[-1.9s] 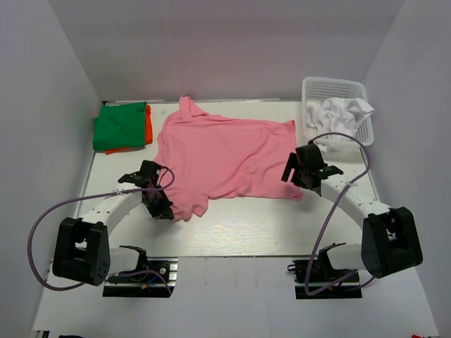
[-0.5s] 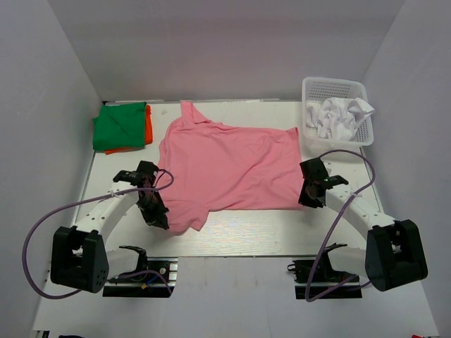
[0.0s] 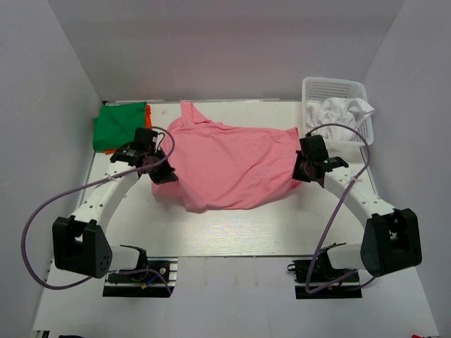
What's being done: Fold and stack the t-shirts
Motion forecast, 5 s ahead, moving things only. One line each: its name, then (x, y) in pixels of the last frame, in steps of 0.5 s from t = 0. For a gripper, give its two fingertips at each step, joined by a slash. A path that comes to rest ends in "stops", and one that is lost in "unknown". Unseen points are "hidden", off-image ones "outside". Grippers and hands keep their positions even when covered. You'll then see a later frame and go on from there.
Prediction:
pink t-shirt: (224, 163) (224, 154) (224, 151) (224, 150) (224, 149) (226, 150) (230, 149) (229, 148) (227, 148) (227, 155) (220, 160)
robot's left gripper: (176, 179)/(176, 179) (167, 154)/(167, 154) (165, 138)/(170, 134) (163, 145)/(179, 133) (167, 172)/(182, 159) (167, 171)/(182, 158) (167, 172)/(182, 159) (167, 172)/(181, 158) (167, 172)/(181, 158) (162, 173)/(177, 159) (152, 180)/(167, 166)
robot's right gripper: (296, 176)/(296, 176) (298, 153)/(298, 153) (295, 143)/(296, 144) (285, 153)/(299, 156) (283, 176)/(289, 178) (299, 171)/(299, 171) (317, 165)/(317, 165) (319, 147)/(319, 147) (318, 138)/(318, 138) (315, 185)/(333, 189) (295, 171)/(315, 176)

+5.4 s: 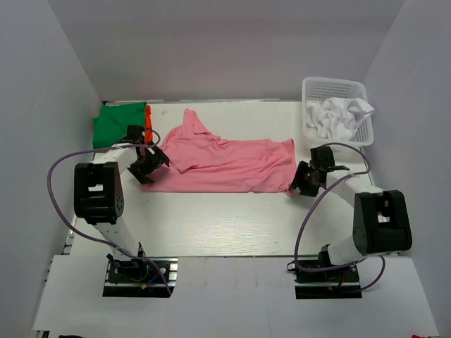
robot's left gripper: (151, 181)/(167, 167) (151, 182)/(166, 168) (151, 186)/(166, 171) (150, 194)/(166, 179) (163, 184)/(181, 171) (180, 184)/(186, 181) (184, 170)/(184, 170) (185, 151)/(204, 149) (174, 158)/(194, 156) (175, 142)/(194, 140) (168, 129)/(188, 125)
robot's right gripper: (290, 188)/(300, 193) (292, 175)/(292, 175) (306, 183)/(307, 183) (294, 168)/(315, 173) (266, 171)/(283, 173) (266, 175)/(284, 178) (266, 176)/(284, 178) (266, 175)/(284, 177) (266, 173)/(285, 175) (268, 170)/(287, 172) (270, 168)/(290, 169)

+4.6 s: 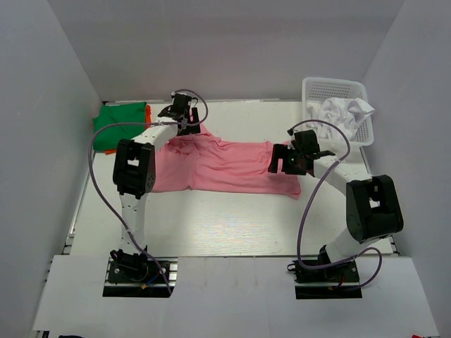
robot's left gripper: (173, 134)/(193, 131) (164, 141)/(185, 136) (179, 154)/(198, 149) (179, 130)/(198, 126) (179, 125)/(198, 123) (170, 129)/(191, 125) (179, 144)/(198, 139) (185, 132)/(203, 128) (172, 118)/(193, 113) (160, 183)/(179, 174) (154, 190)/(172, 179)
robot's right gripper: (269, 170)/(288, 171) (271, 170)/(290, 171) (271, 171)/(290, 172) (272, 171)/(291, 171) (273, 171)/(292, 172) (274, 175)/(293, 176) (274, 174)/(293, 175) (275, 174)/(294, 175) (272, 167)/(291, 167) (269, 182)/(288, 183) (275, 183)/(294, 187)

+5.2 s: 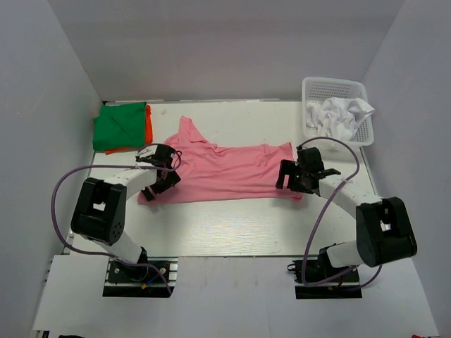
pink t-shirt: (219, 170) (219, 172) (219, 173) (219, 173) (219, 173) (219, 173) (220, 173) (221, 176) (222, 180) stops
robot's left gripper: (153, 197)/(172, 185) (161, 150)/(181, 138) (173, 116)/(192, 109) (172, 123)/(187, 118) (183, 121)/(183, 121) (181, 123)/(181, 123) (168, 122)/(168, 122) (159, 158)/(159, 158) (149, 183)/(149, 183) (144, 197)/(152, 190) (141, 185)/(157, 169)
robot's right gripper: (277, 185)/(297, 189) (273, 151)/(293, 151) (274, 135)/(295, 135) (272, 138)/(293, 138) (270, 140)/(290, 142) (284, 145)/(284, 145) (289, 140)/(289, 140) (288, 141)/(288, 141) (292, 143)/(292, 143) (295, 163)/(300, 164) (285, 157)/(306, 161)

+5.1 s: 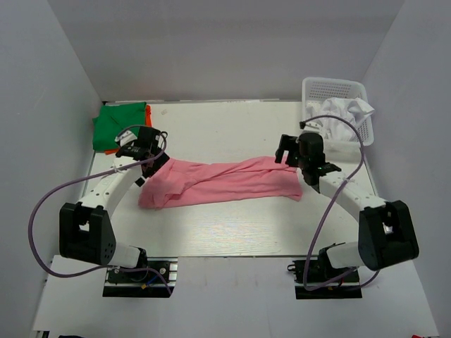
pink t-shirt: (221, 182) (221, 182) (220, 182) (223, 178) (226, 174) (228, 172) (228, 171) (226, 168) (225, 165) stops
robot's left gripper: (144, 179)/(161, 163) (171, 173)/(188, 161) (170, 170)/(187, 159) (203, 119)/(218, 111) (228, 111)/(239, 108) (218, 79)/(234, 82) (208, 126)/(225, 125) (213, 115)/(229, 114) (220, 109)/(234, 108) (201, 102)/(219, 99) (187, 200)/(203, 195)
robot's right gripper: (277, 153)/(297, 155) (260, 145)/(280, 146) (271, 181)/(291, 183) (249, 214)/(267, 208) (237, 243)/(250, 227) (235, 204)/(253, 193) (224, 180)/(242, 172) (221, 186)/(237, 176) (217, 185)/(232, 173) (225, 191)/(241, 182) (239, 216)/(247, 213)

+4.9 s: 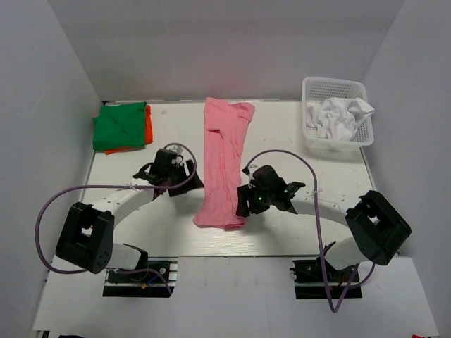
pink t-shirt: (225, 164) (225, 164) (226, 167) (225, 171) (225, 167) (225, 158) (223, 148) (221, 147) (221, 143) stops
robot's left gripper: (188, 190)/(204, 185) (195, 218)/(207, 215) (206, 221)/(206, 221) (205, 233)/(205, 233) (209, 223)/(209, 223) (207, 179)/(207, 179) (201, 147)/(201, 147) (204, 140)/(204, 140) (189, 130)/(207, 123) (189, 162)/(208, 157) (197, 178)/(207, 176)
robot's right gripper: (236, 213)/(248, 209) (246, 223)/(246, 223) (254, 225)/(254, 225) (247, 227)/(247, 227) (247, 222)/(247, 222) (244, 182)/(244, 182) (245, 153)/(245, 153) (239, 139)/(239, 139) (235, 128)/(245, 127) (239, 153)/(249, 150) (231, 179)/(238, 175)

